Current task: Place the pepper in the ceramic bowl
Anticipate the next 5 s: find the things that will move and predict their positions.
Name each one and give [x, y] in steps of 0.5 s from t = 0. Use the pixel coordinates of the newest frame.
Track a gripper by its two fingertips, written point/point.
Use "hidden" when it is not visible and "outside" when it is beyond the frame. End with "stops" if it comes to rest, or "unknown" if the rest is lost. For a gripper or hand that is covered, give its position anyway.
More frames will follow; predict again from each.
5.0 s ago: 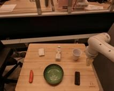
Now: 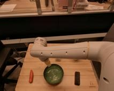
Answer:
robot's right gripper: [50, 66]/[43, 55] [48, 67]/[40, 57] [47, 67]/[39, 58] [45, 64]/[42, 61] [45, 66]/[40, 60] [45, 66]/[38, 60] [43, 64]/[40, 62] [45, 66]/[38, 61] [43, 69]/[33, 61] [41, 69]/[30, 62] [39, 70]/[27, 64]

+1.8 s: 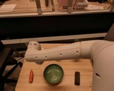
robot's right gripper: [44, 65]/[40, 61] [46, 67]/[38, 59] [44, 65]/[40, 61] [43, 65]/[40, 61] [45, 68]/[35, 60] [42, 69]/[31, 62] [39, 70]/[28, 63] [38, 71]/[26, 66] [39, 72]/[27, 68] [39, 73]/[27, 69] [39, 74]/[26, 71]

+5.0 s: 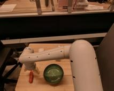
robot's right gripper: [39, 74]/[26, 71] [39, 74]/[26, 72] [39, 75]/[26, 73] [39, 75]/[26, 74] [39, 75]/[27, 75] [40, 75]/[27, 76] [40, 75]/[27, 76] [40, 76]/[27, 77] [40, 76]/[27, 77] stops

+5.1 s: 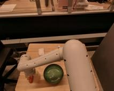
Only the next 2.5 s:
red pepper: [31, 76] [33, 76] [36, 75] [39, 73] [44, 71] [48, 70]
green ceramic bowl: [53, 74] [53, 74] [53, 74] [53, 74] [56, 74] [59, 74]
robot's right gripper: [39, 76]/[28, 78] [37, 77]/[30, 78] [36, 76]/[35, 76] [40, 74]/[39, 74] [45, 72]/[44, 72] [48, 72]/[47, 71]

